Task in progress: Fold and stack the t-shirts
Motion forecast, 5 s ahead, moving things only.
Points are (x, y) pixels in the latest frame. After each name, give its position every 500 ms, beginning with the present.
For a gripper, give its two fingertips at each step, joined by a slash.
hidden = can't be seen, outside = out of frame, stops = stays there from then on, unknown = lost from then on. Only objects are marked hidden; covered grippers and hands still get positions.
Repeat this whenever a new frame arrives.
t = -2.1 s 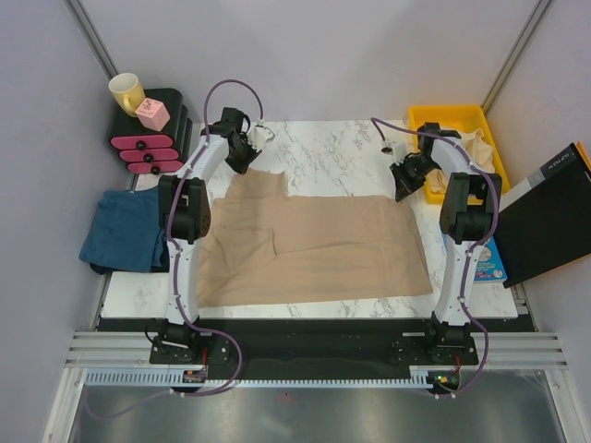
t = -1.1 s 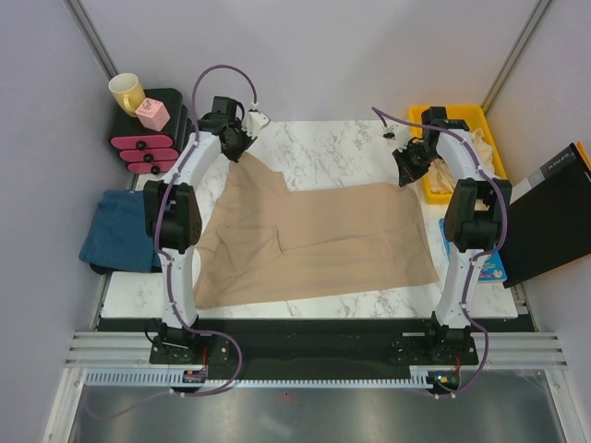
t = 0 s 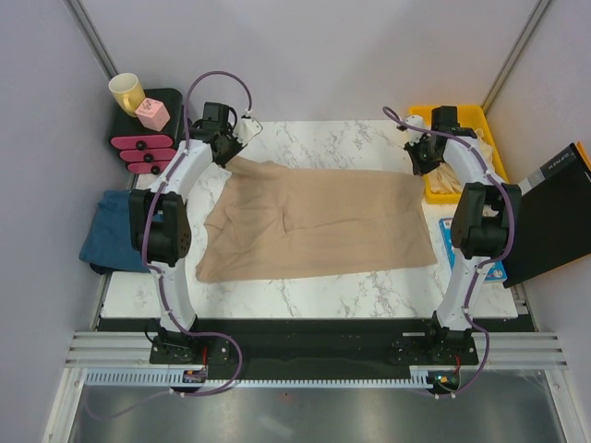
tan t-shirt: (312, 221) (312, 221) (310, 218) (315, 229) (318, 238) stops
robot's left gripper: (224, 157)/(224, 157) (223, 156)/(223, 156) (223, 149)/(223, 149) (236, 192)/(236, 192) (234, 199)/(234, 199) (231, 212)/(231, 212) (232, 220)/(232, 220) (231, 213)/(229, 229) (237, 187)/(238, 198) (243, 192)/(244, 203) (245, 207)/(246, 216)
robot's right gripper: (416, 172)/(416, 172) (416, 168)/(416, 168) (417, 173)/(417, 173) (419, 200)/(419, 200) (420, 214)/(420, 214) (418, 223)/(418, 223) (418, 227)/(418, 227) (419, 232)/(421, 223) (383, 197)/(386, 190) (356, 200)/(359, 193) (363, 194)/(366, 188)

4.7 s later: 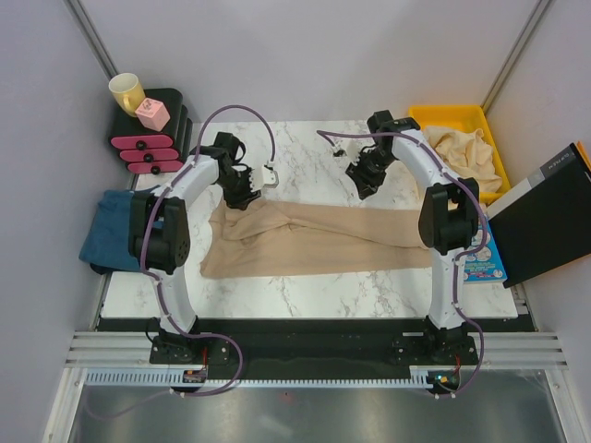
robot's left gripper: (244, 200)/(246, 209) (246, 208)/(247, 216) (247, 229)/(248, 234) (244, 235)/(245, 240) (246, 207)/(247, 215) (248, 210)/(251, 226) (251, 212)/(253, 227) (253, 222)/(253, 222) (252, 218)/(252, 218) (253, 219)/(255, 230) (255, 226)/(255, 226)
robot's right gripper: (360, 198)/(363, 191) (363, 193)/(366, 187) (366, 191)/(368, 185) (366, 192)/(369, 185) (368, 193)/(371, 187) (368, 193)/(371, 186) (369, 193)/(372, 186) stops

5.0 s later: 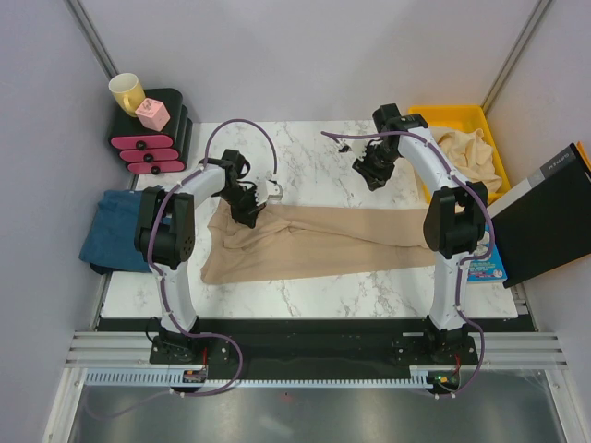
tan t-shirt: (316, 242) (316, 242) (316, 242) (316, 242) (316, 242) (316, 242) (315, 240) (313, 233) (313, 220) (313, 211) (314, 206)
robot's left gripper: (255, 226)/(255, 226) (254, 215)/(254, 215) (253, 231)/(253, 231) (256, 242)/(256, 243) (260, 245)/(259, 251) (251, 241)/(252, 245) (249, 241)/(250, 243) (247, 222)/(248, 224) (258, 175)/(258, 176) (275, 151)/(275, 153) (284, 130)/(286, 156)
robot's right gripper: (371, 189)/(374, 183) (372, 188)/(374, 182) (373, 188)/(376, 181) (374, 187)/(377, 181) (374, 186)/(377, 179) (382, 207)/(382, 207) (398, 217)/(398, 217) (400, 224)/(400, 224) (391, 240)/(391, 240) (372, 249)/(372, 249) (359, 250)/(359, 250)

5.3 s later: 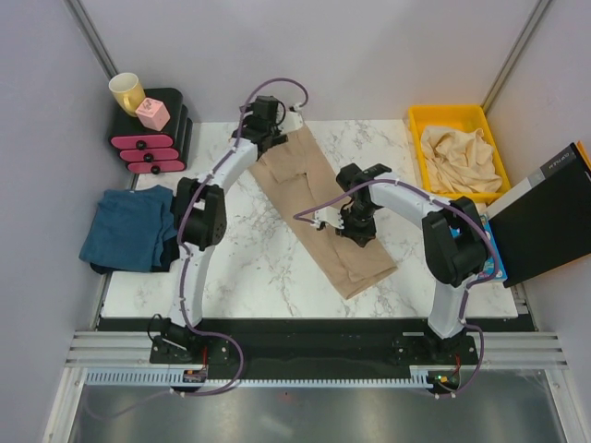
tan t-shirt: (313, 205) (306, 205) (292, 207) (281, 208) stops
robot's left gripper: (247, 111)/(258, 137) (179, 109)/(204, 130) (182, 118)/(207, 139) (214, 163)/(233, 188) (243, 248)/(254, 267) (250, 268)/(260, 283) (252, 265)/(268, 272) (250, 267)/(268, 274) (203, 226)/(229, 240) (178, 201)/(208, 213) (182, 194)/(212, 206)
robot's right gripper: (360, 246)/(360, 246) (350, 245)/(350, 245) (302, 258)/(302, 258) (316, 228)/(316, 216) (355, 256)/(360, 247) (341, 264)/(346, 259) (334, 263)/(340, 257) (334, 258)/(339, 250) (327, 224)/(328, 222) (297, 195)/(297, 195) (300, 195)/(300, 195)

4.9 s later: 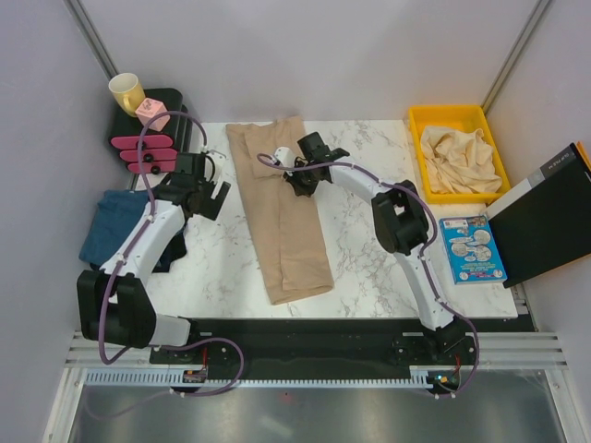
tan t-shirt: (281, 208) (292, 225) (295, 230) (295, 231) (297, 218) (301, 200) stops
robot's left gripper: (181, 196)/(211, 209) (185, 185)/(214, 197) (186, 180)/(215, 193) (183, 167)/(213, 181) (179, 130)/(208, 149) (188, 141)/(214, 161) (190, 159)/(217, 179) (254, 202)/(265, 234) (276, 223)/(284, 249) (271, 266)/(280, 273) (269, 277)/(284, 279)
robot's right gripper: (298, 194)/(298, 194) (313, 210)/(313, 210) (295, 180)/(295, 180) (294, 184)/(294, 184) (295, 182)/(295, 182) (308, 154)/(308, 154) (312, 150)/(320, 139) (353, 198)/(359, 183) (370, 240)/(377, 230) (357, 263)/(362, 259) (352, 265)/(356, 262)

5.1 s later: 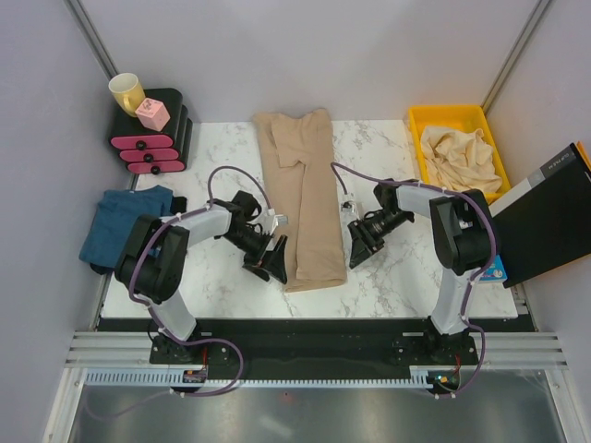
tan t-shirt: (302, 198) (302, 198) (302, 198) (303, 198) (303, 200) (302, 187) (300, 174) (301, 169) stops
robot's left gripper: (270, 279)/(286, 282) (275, 288)/(293, 290) (283, 281)/(300, 281) (291, 283)/(300, 284) (293, 283)/(293, 283) (297, 253)/(297, 253) (287, 223)/(287, 223) (288, 203)/(288, 203) (288, 191)/(288, 191) (285, 182)/(285, 182) (280, 177)/(283, 178)
robot's right gripper: (350, 266)/(354, 263) (342, 272)/(346, 269) (339, 272)/(344, 271) (339, 273)/(342, 272) (340, 273)/(340, 273) (338, 249)/(338, 249) (332, 220)/(332, 220) (330, 200)/(330, 200) (331, 187)/(331, 187) (329, 175)/(329, 175) (326, 172)/(331, 163)

